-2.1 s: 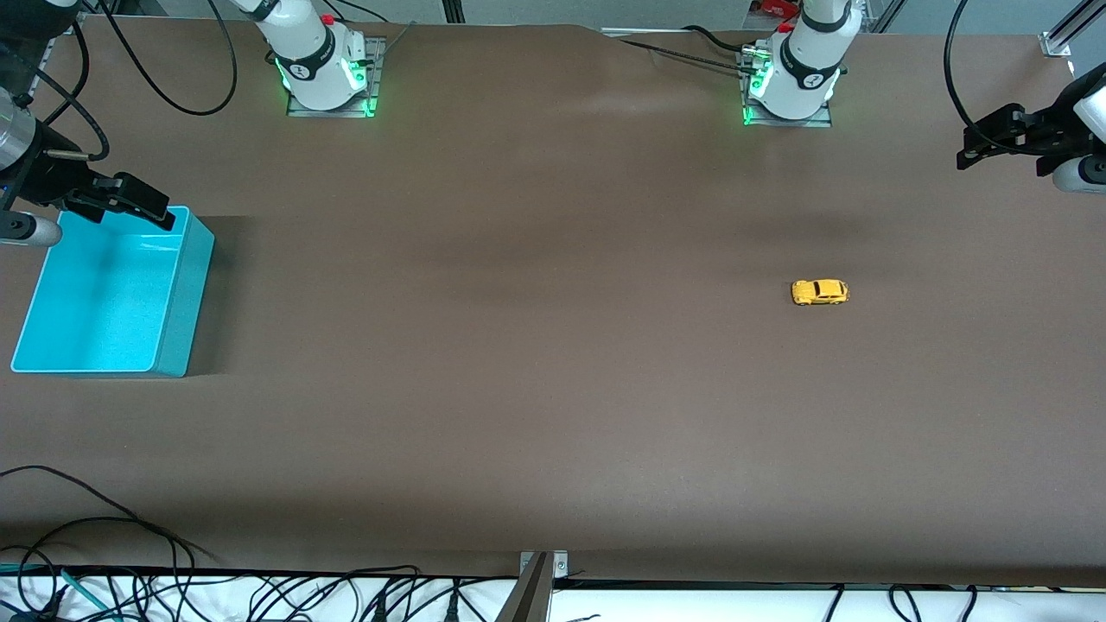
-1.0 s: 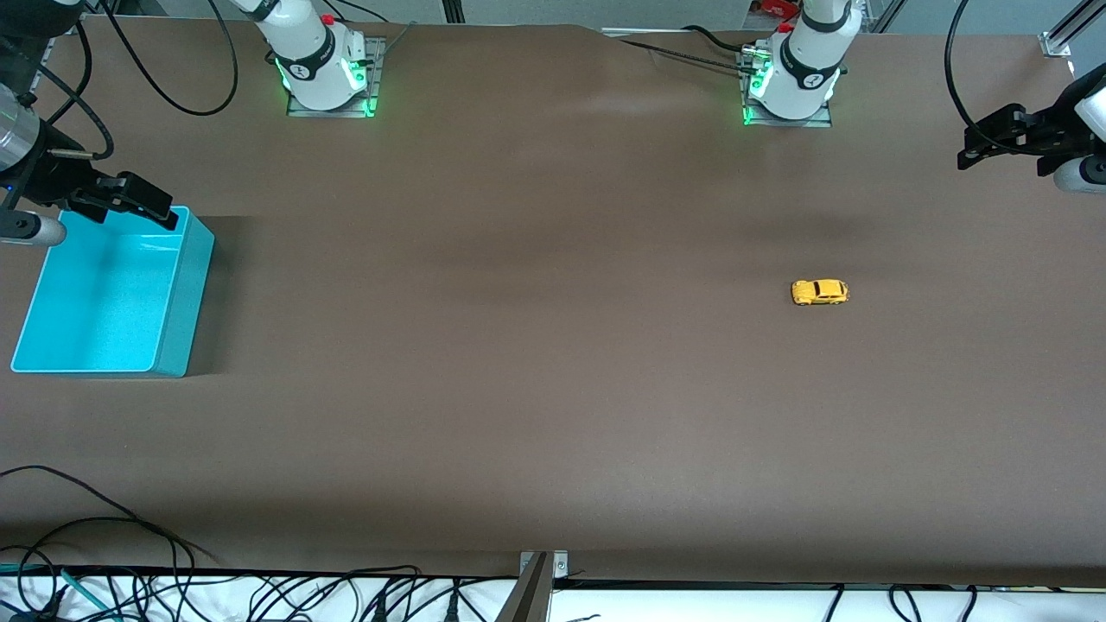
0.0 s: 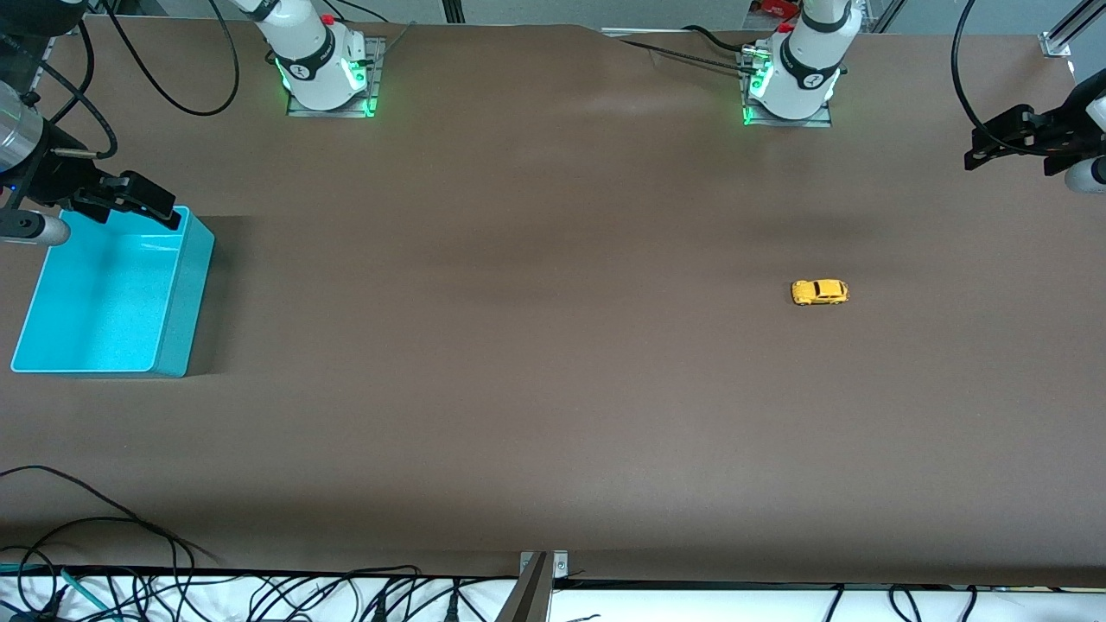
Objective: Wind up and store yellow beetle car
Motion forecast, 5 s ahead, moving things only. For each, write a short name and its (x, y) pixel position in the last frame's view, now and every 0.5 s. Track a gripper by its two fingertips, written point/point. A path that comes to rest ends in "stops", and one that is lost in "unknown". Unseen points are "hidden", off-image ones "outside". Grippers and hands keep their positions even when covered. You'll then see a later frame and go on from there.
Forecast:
robot's left gripper: (970, 161)/(1043, 166) (970, 161)/(1043, 166) (964, 154)/(1036, 159) (961, 154)/(1032, 159) (961, 154)/(1032, 159) (962, 154)/(1033, 159) (965, 159)/(1037, 165) (970, 178)/(1041, 182) (936, 211)/(996, 211) (909, 247)/(964, 247) (880, 264)/(931, 265)

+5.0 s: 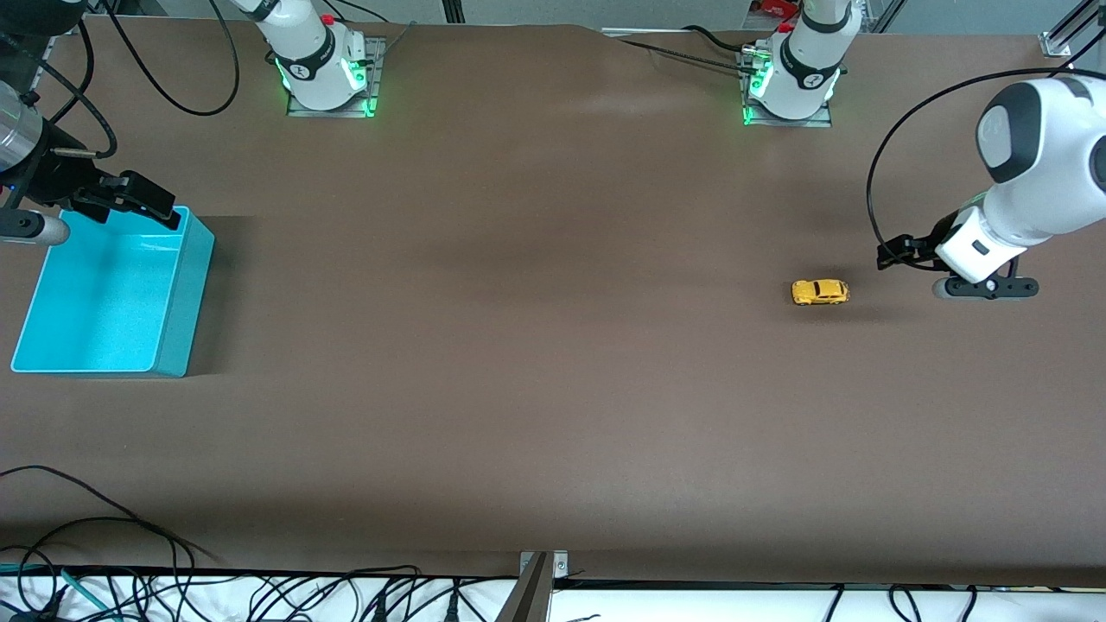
yellow beetle toy car: (819, 292) (819, 292) (819, 292) (819, 292) (819, 292) (819, 292) (817, 289) (818, 285) (829, 285) (846, 285) (863, 285)
robot's left gripper: (881, 263)/(933, 264) (857, 281)/(905, 283) (840, 264)/(880, 294) (844, 267)/(862, 309) (835, 268)/(842, 311) (826, 266)/(832, 306) (822, 273)/(825, 296) (822, 275)/(824, 295) (827, 276)/(828, 296) (840, 276)/(842, 296) (859, 276)/(862, 296)

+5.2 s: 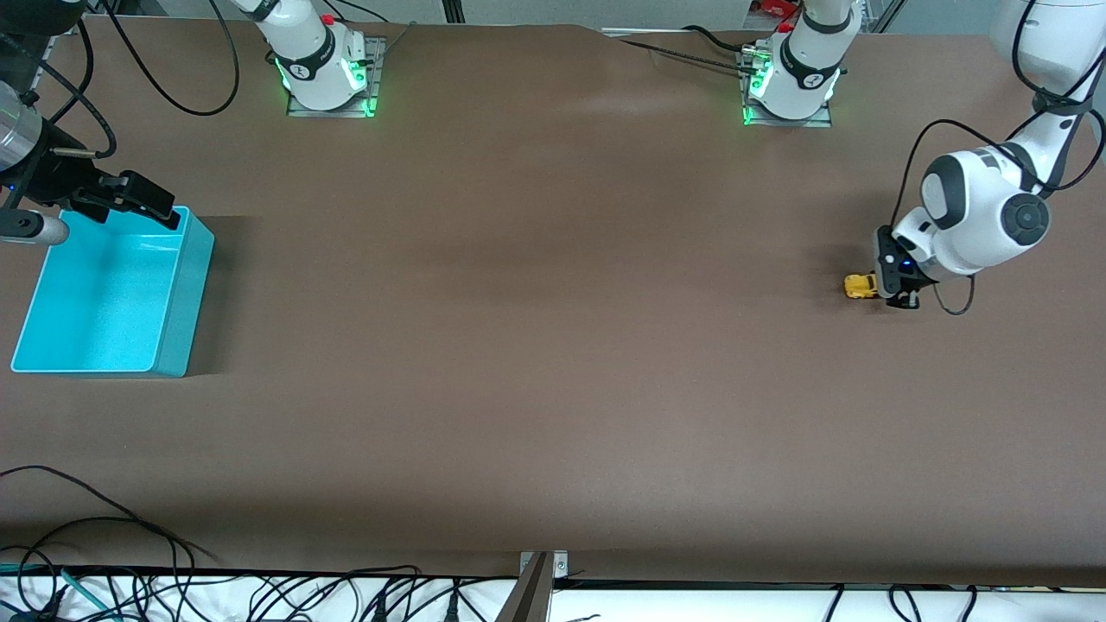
yellow beetle toy car: (871, 285) (908, 284) (939, 283) (929, 283) (888, 282) (677, 270) (396, 249) (251, 237) stops
robot's left gripper: (877, 276)/(879, 295) (913, 275)/(916, 294) (950, 274)/(953, 293) (953, 274)/(957, 293) (954, 264)/(961, 301) (955, 262)/(964, 302) (948, 267)/(955, 308) (950, 269)/(957, 309) (967, 276)/(976, 317) (1008, 268)/(1023, 312) (1027, 251)/(1044, 297)
robot's right gripper: (108, 217)/(173, 223) (108, 217)/(173, 223) (108, 217)/(173, 223) (108, 217)/(173, 223) (108, 217)/(173, 223) (108, 217)/(173, 223) (108, 217)/(173, 223) (108, 217)/(173, 223) (108, 217)/(173, 223) (107, 217)/(172, 223) (129, 235)/(186, 252)

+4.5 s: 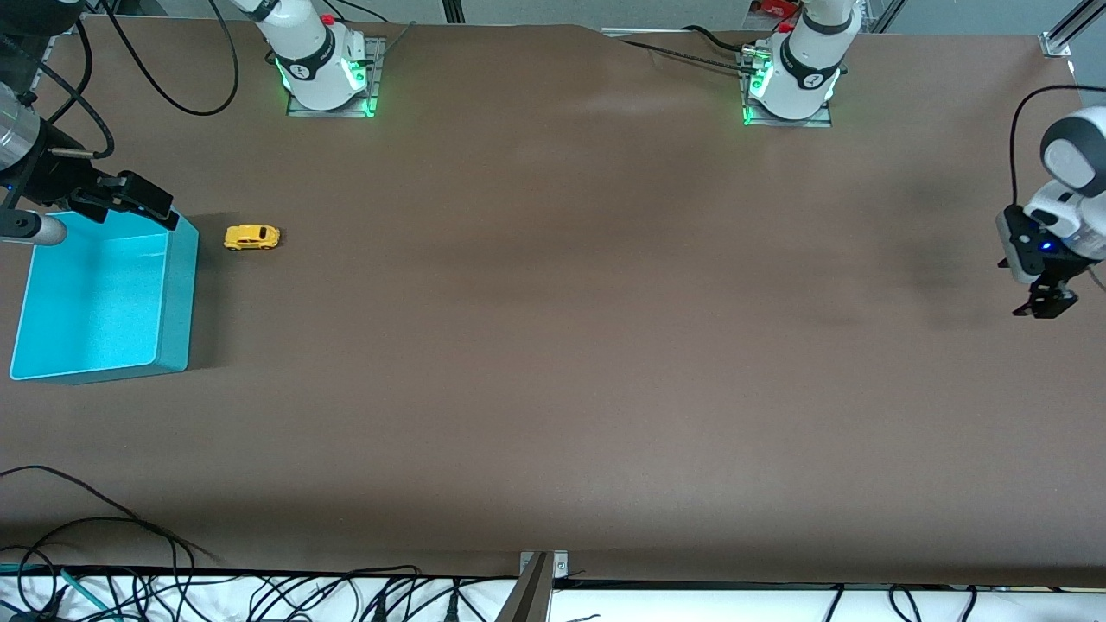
yellow beetle toy car: (252, 237) (252, 237) (252, 237) (252, 237) (252, 237) (252, 237) (252, 236) (252, 232) (212, 229) (157, 226) (121, 232)
robot's left gripper: (1006, 268)/(1021, 312) (1026, 252)/(1042, 297) (1050, 224)/(1091, 270) (1051, 164)/outside (1018, 129)/(1090, 151) (1011, 120)/(1084, 130) (997, 118)/(1069, 128) (990, 118)/(1064, 129) (973, 119)/(1048, 132) stops
robot's right gripper: (107, 217)/(172, 223) (128, 234)/(185, 250) (171, 250)/(212, 285) (229, 231)/(245, 275) (253, 219)/(259, 263) (251, 211)/(255, 252) (247, 212)/(249, 251) (249, 225)/(249, 245) (228, 224)/(230, 245) (150, 219)/(161, 243) (103, 228)/(125, 244)

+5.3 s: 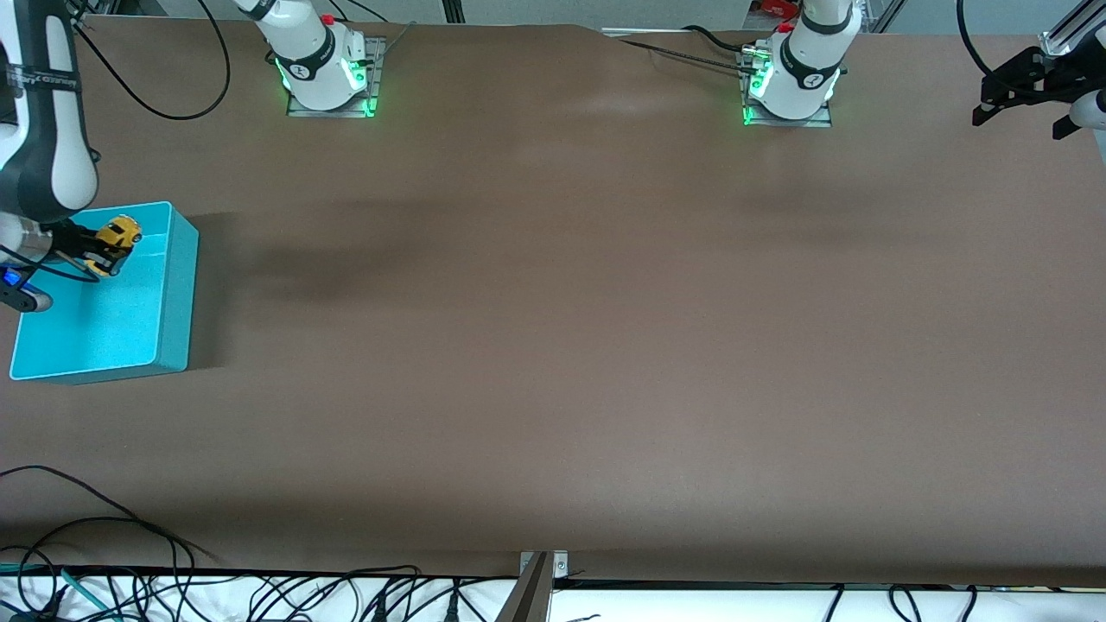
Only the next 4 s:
yellow beetle toy car: (111, 244) (102, 238) (111, 257) (119, 270) (126, 282) stops
robot's right gripper: (102, 238)/(126, 252) (93, 231)/(116, 242) (102, 256)/(125, 263) (99, 273)/(128, 280) (43, 283)/(93, 293) (21, 267)/(81, 271) (76, 214)/(140, 216) (68, 203)/(133, 206) (60, 211)/(126, 214)

